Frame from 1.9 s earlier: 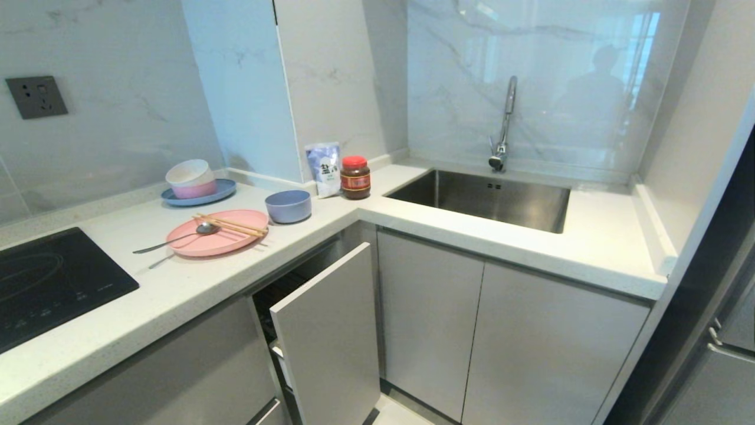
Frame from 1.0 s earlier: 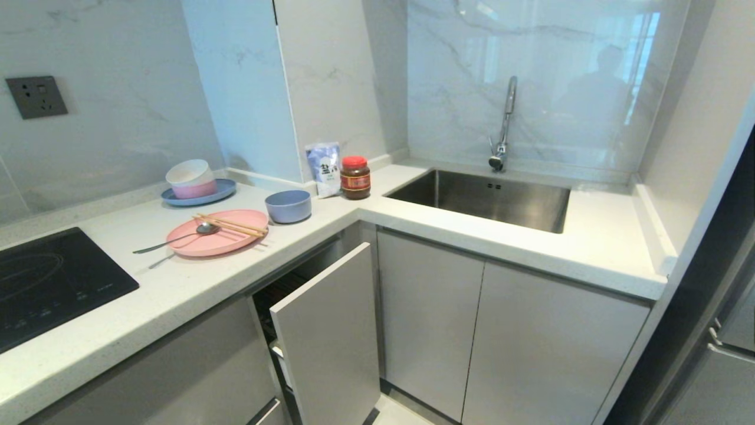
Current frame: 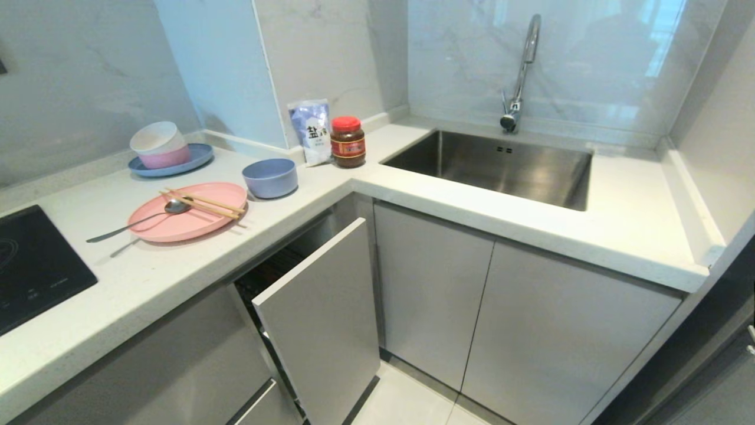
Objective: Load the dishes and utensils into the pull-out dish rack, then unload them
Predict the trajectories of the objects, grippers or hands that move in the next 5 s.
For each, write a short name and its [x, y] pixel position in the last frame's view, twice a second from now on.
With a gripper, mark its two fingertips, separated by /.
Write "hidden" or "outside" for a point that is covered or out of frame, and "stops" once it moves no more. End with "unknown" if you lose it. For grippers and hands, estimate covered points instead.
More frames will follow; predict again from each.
pull-out dish rack drawer with grey front: [316, 322] [308, 309] [300, 292] [290, 277] stops
pair of wooden chopsticks: [204, 204] [177, 189] [142, 172] [97, 158] [89, 155] stops
robot's left gripper: outside outside outside outside outside outside outside outside [36, 134]/[37, 134] [203, 256]/[204, 257] [248, 269]/[249, 269]

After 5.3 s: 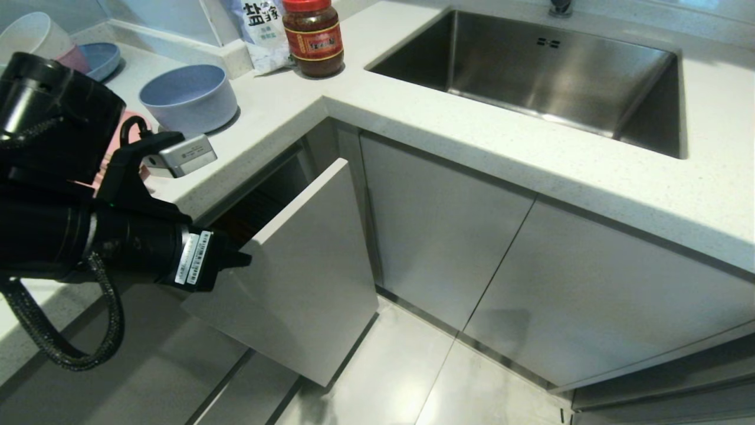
pull-out dish rack drawer with grey front: [288, 275] [288, 275] [288, 275] [288, 275] [288, 275] [290, 277] [300, 282] [318, 293] [335, 303] [348, 312] [360, 319]
robot's left gripper: [248, 258]/[249, 259] [230, 246]/[231, 246] [231, 238]/[235, 239] [228, 234]/[270, 245] [227, 238]/[283, 253] [237, 246]/[297, 264] [257, 262]/[317, 288] [290, 289]/[354, 325] [311, 315]/[376, 359] [349, 344]/[423, 391] [386, 387]/outside

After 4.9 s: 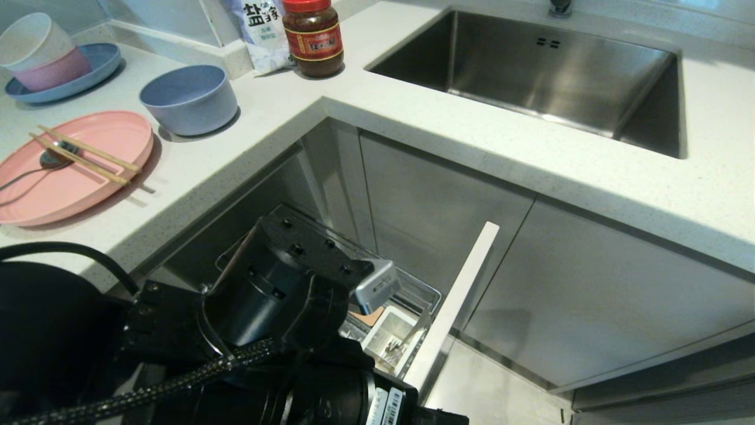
robot's left gripper: [382, 380]/outside [394, 402]/outside [398, 415]/outside [390, 400]/outside [356, 338]/[426, 386] [301, 271]/[326, 288] [216, 189]/[216, 189] [87, 123]/[88, 123] [10, 69]/[11, 68] [30, 116]/[32, 116] [28, 125]/[30, 124]

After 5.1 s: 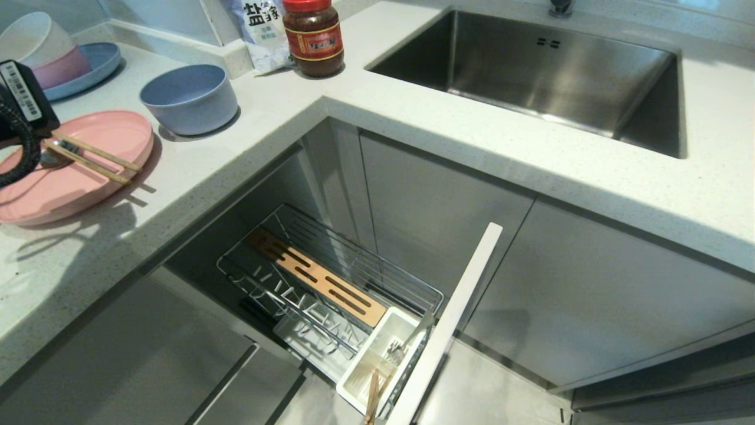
pair of wooden chopsticks: [87, 155] [87, 155] [87, 155] [87, 155] [87, 155] [88, 155] [88, 156] [80, 154] [54, 134] [33, 102] [66, 127]
robot's left gripper: [25, 127]/[33, 125] outside/[73, 122] outside/[107, 144] [16, 174]/[126, 151] [18, 174]/[130, 151] [25, 176]/[136, 152] [61, 170]/[119, 157] [87, 163]/[93, 162] [52, 143]/[58, 142] [22, 93]/[28, 91] [93, 103]/[97, 99]

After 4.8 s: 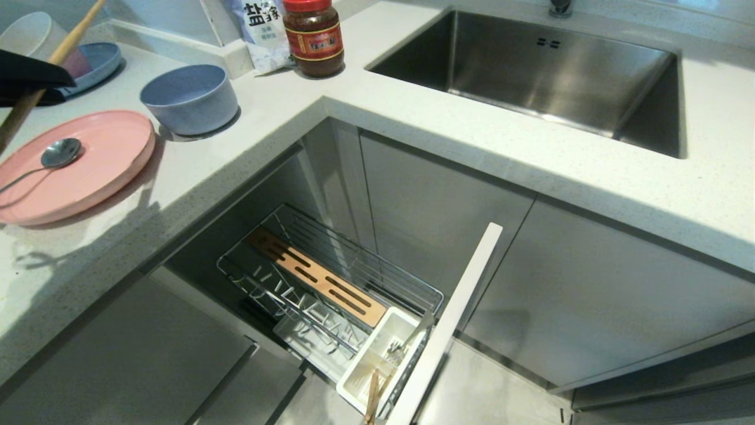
pair of wooden chopsticks: [43, 85] [101, 190] [159, 295] [198, 346] [237, 397] [257, 418] [283, 423] [306, 422] [327, 413] [336, 405] [343, 404]
robot's left gripper: [51, 78]/[56, 74] [152, 183]/[155, 181] [169, 306]/[173, 307] [183, 390]/[187, 394] [221, 419]/[223, 424] outside outside outside outside [316, 424]/outside [325, 419]/[328, 422]

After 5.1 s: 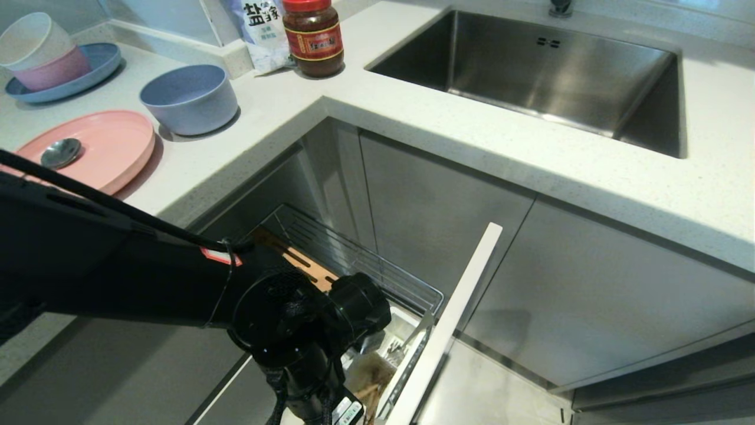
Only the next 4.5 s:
pair of wooden chopsticks: [344, 404] [348, 399] [348, 398] [350, 391] [352, 385] stops
robot's left gripper: [329, 421]/[332, 424] [333, 415]/[335, 418] [332, 417]/[334, 420] [329, 411]/[335, 418] [317, 395]/outside [304, 372]/[347, 415] [282, 339]/[309, 361] [263, 297]/[264, 297] [171, 189]/[172, 189] [21, 117]/[23, 118]

